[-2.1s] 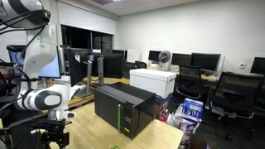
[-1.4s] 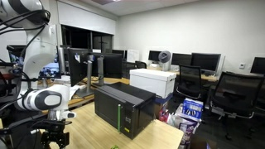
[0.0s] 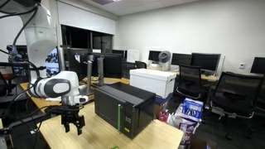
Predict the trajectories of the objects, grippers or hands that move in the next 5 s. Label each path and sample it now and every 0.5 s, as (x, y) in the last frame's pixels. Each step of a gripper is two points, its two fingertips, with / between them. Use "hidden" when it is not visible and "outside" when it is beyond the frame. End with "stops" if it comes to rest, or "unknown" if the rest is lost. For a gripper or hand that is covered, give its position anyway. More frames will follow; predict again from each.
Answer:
black microwave door: (109, 109) (109, 109) (109, 109) (109, 109) (109, 109) (109, 109) (109, 109) (109, 109) (109, 109) (107, 111) (103, 113)
gripper: (79, 135)/(68, 132) (89, 131)/(79, 128) (97, 129)/(89, 124) (114, 116)/(106, 112) (117, 116)/(109, 111) (123, 117)/(115, 113) (124, 120)/(117, 115) (123, 118)/(120, 117) (121, 118)/(120, 117) (117, 120)/(115, 119) (101, 131)/(98, 129)

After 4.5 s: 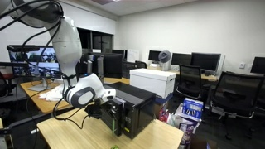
black microwave door: (107, 111) (103, 113) (99, 115) (99, 115) (99, 115) (99, 115) (99, 115) (99, 115) (92, 116) (83, 117) (79, 116)
gripper: (116, 120)/(115, 120) (98, 134)/(95, 131) outside (79, 139)/(72, 133) (88, 122)/(81, 116) (96, 108)/(89, 102) (103, 101)/(96, 96) (111, 107)/(104, 103) (108, 116)/(100, 111) (96, 119)/(86, 114) (89, 121)/(76, 117)

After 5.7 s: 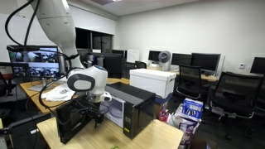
gripper: (95, 127)/(83, 121) (96, 122)/(85, 117) (83, 118)/(72, 115) (96, 116)/(86, 113) (107, 130)/(97, 128) (109, 145)/(100, 143) outside outside outside outside (113, 141)/(110, 141)

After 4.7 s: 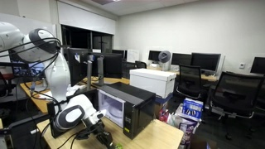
gripper: outside (112, 143)/(109, 144) (111, 146)/(104, 147) (110, 147)/(107, 147) outside outside outside/(103, 147) outside outside outside outside

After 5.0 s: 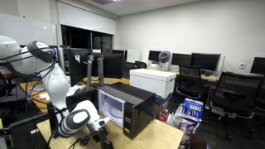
green noodle packet: hidden hidden (116, 147) (112, 147) (107, 146) (104, 139) (101, 133) (104, 122) (106, 116) (107, 117) (109, 116)
gripper: outside outside (115, 147)/(115, 147) (114, 145)/(114, 145) (107, 138)/(107, 138) (103, 130)/(103, 130) (101, 122)/(101, 122) (101, 110)/(101, 110) (107, 100)/(107, 100) (108, 100)/(108, 100) (112, 106)/(111, 106)

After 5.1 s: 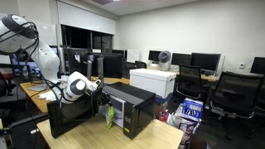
green noodle packet: (109, 115) (110, 114) (108, 115) (110, 121) (111, 119) (110, 119) (106, 123) (102, 127) stops
gripper: (112, 105)/(112, 105) (112, 103)/(112, 103) (112, 106)/(112, 106) (113, 111)/(113, 111) (116, 110)/(116, 110) (118, 108)/(116, 109) (121, 111)/(115, 115) (119, 120)/(109, 124) (112, 122)/(100, 125) (109, 120)/(97, 124) (104, 121)/(91, 125)

